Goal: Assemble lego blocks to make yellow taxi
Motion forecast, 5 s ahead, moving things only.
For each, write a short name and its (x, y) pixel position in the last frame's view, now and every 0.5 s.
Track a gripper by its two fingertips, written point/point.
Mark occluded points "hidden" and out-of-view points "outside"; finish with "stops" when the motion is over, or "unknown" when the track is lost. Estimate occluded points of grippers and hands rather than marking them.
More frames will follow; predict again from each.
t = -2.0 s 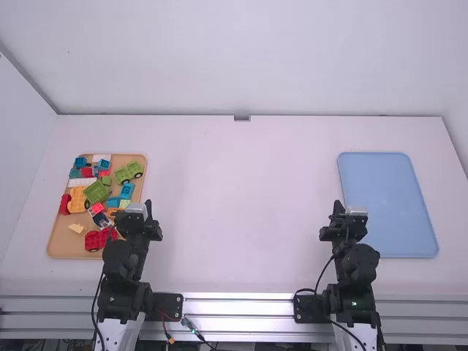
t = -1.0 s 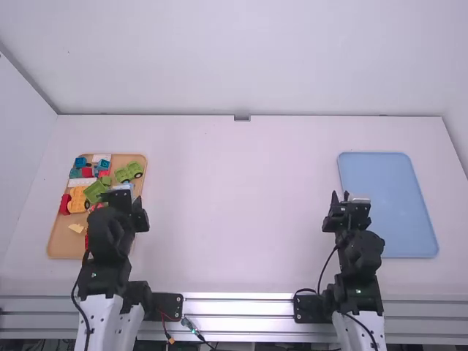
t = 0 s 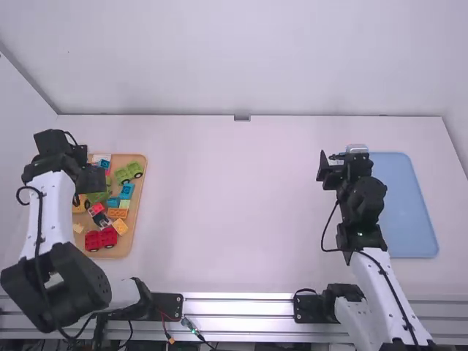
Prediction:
robot's left gripper: (70, 186)/(100, 183) (43, 198)/(78, 193) (57, 205)/(84, 202) (60, 204)/(85, 202) (64, 204)/(87, 202) (66, 205)/(88, 203) (65, 203)/(87, 201) (68, 205)/(88, 203) (65, 204)/(87, 202) (67, 204)/(90, 201) (72, 203)/(91, 202)
robot's right gripper: (323, 151)/(353, 149) (310, 143)/(345, 138) (310, 141)/(345, 135) (305, 141)/(340, 135) stops

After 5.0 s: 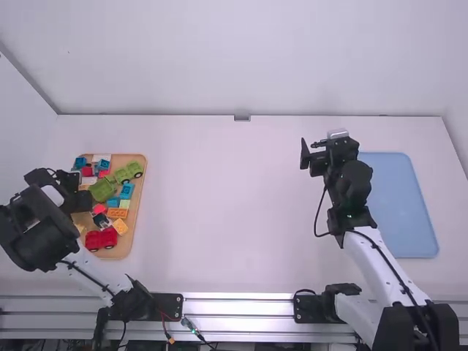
yellow wheeled car base: (83, 197) (84, 197) (82, 198) (83, 197) (83, 197) (96, 197) (172, 198) (235, 202) (239, 211) (239, 216) (238, 216)
robot's left gripper: (72, 203)/(91, 202) (71, 203)/(94, 201) (68, 205)/(91, 202) (74, 205)/(95, 202) (77, 202)/(93, 200) (74, 199)/(91, 195) (159, 173)/(171, 183) (230, 195)/(232, 212) (236, 205)/(238, 221) (233, 204)/(234, 231) (221, 180)/(226, 209)

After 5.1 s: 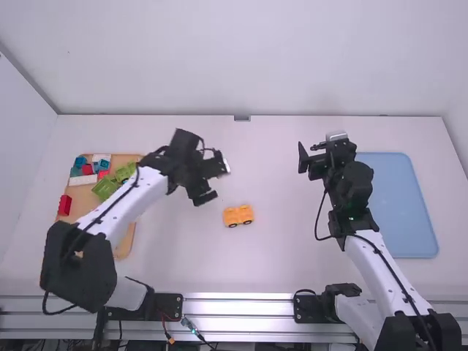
pale yellow brick: hidden (76, 228) hidden hidden hidden hidden hidden hidden (186, 141) (230, 146) (237, 146)
robot's left gripper: (206, 168)/(216, 196) (81, 195)/(112, 180) (64, 231)/(86, 208) (76, 237)/(89, 223) (78, 235)/(88, 223) (82, 234)/(88, 227) (83, 233)/(87, 228) (90, 168)/(96, 165) (198, 146)/(203, 149) (233, 151)/(237, 155) (234, 147)/(239, 151)
robot's right gripper: (300, 143)/(334, 135) (300, 143)/(334, 135) (300, 143)/(334, 135) (300, 141)/(335, 133) (300, 141)/(335, 133) (299, 142)/(333, 133) (296, 143)/(330, 133) (283, 129)/(311, 125) (243, 134)/(258, 123) (227, 144)/(238, 134) (229, 147)/(240, 139)

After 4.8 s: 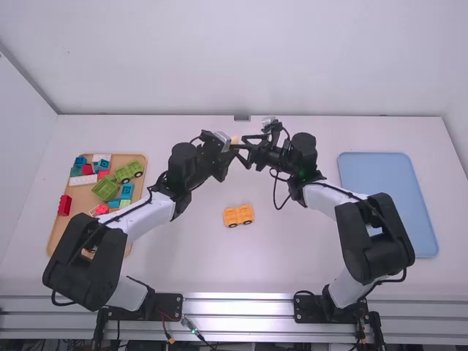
pale yellow brick: (233, 143) (242, 151) (241, 150) (245, 151) (247, 153) (246, 154) (245, 156) (250, 159) (257, 168) (278, 198) (276, 207)
robot's left gripper: (233, 146)/(237, 150) (240, 151)/(245, 155) (238, 150)/(243, 154) (228, 151)/(251, 169) (227, 139)/(236, 163) (238, 148)/(238, 171) (243, 151)/(245, 169) (240, 149)/(243, 171) (207, 147)/(220, 161) (196, 139)/(213, 152) (196, 140)/(212, 151)
robot's right gripper: (230, 147)/(242, 138) (231, 145)/(239, 140) (233, 144)/(238, 141) (233, 146)/(237, 143) (240, 148)/(241, 142) (239, 156)/(239, 149) (239, 156)/(239, 150) (240, 155)/(240, 149) (249, 164)/(254, 161) (270, 191)/(279, 191) (278, 200)/(282, 207)

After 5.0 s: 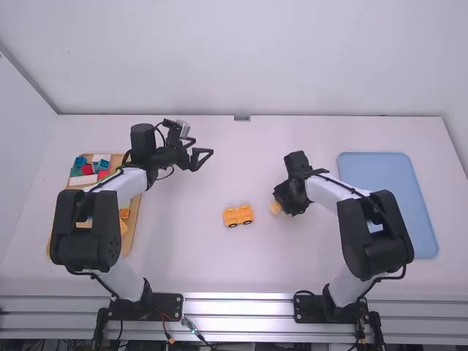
robot's left gripper: (196, 140)/(212, 151) (196, 142)/(212, 153) (196, 143)/(212, 153) (196, 143)/(212, 153) (196, 144)/(212, 154) (196, 144)/(212, 154) (199, 147)/(214, 159) (227, 176)/(229, 201) (236, 186)/(237, 214) (232, 187)/(238, 214) (232, 188)/(237, 215)
robot's right gripper: (278, 200)/(282, 207) (279, 209)/(281, 217) (280, 207)/(281, 215) (279, 208)/(280, 216) (278, 201)/(281, 225) (275, 173)/(289, 198) (266, 160)/(284, 140) (277, 204)/(273, 174) (272, 215)/(265, 193) (272, 222)/(267, 201) (270, 217)/(269, 210)

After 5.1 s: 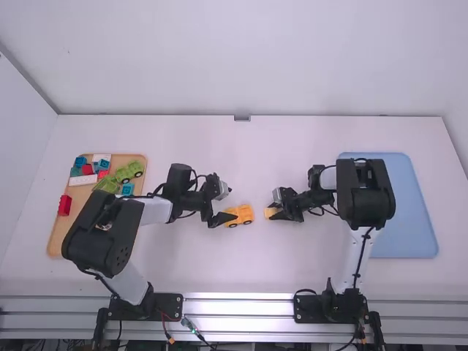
pale yellow brick: (272, 213) (267, 205) (257, 206) (251, 205) (247, 206) (247, 214) (248, 218) stops
robot's left gripper: (231, 191)/(237, 217) (236, 201)/(240, 228) (233, 207)/(237, 228) (236, 210)/(238, 227) (238, 209)/(238, 226) (238, 213)/(237, 230) stops
robot's right gripper: (270, 218)/(269, 210) (265, 210)/(264, 202) (255, 212)/(253, 204) (248, 208)/(247, 201) (244, 208)/(244, 200) (245, 217)/(245, 210) (247, 223)/(247, 215) (247, 221)/(247, 213) (247, 223)/(247, 212) (246, 219)/(246, 208) (245, 215)/(245, 215)

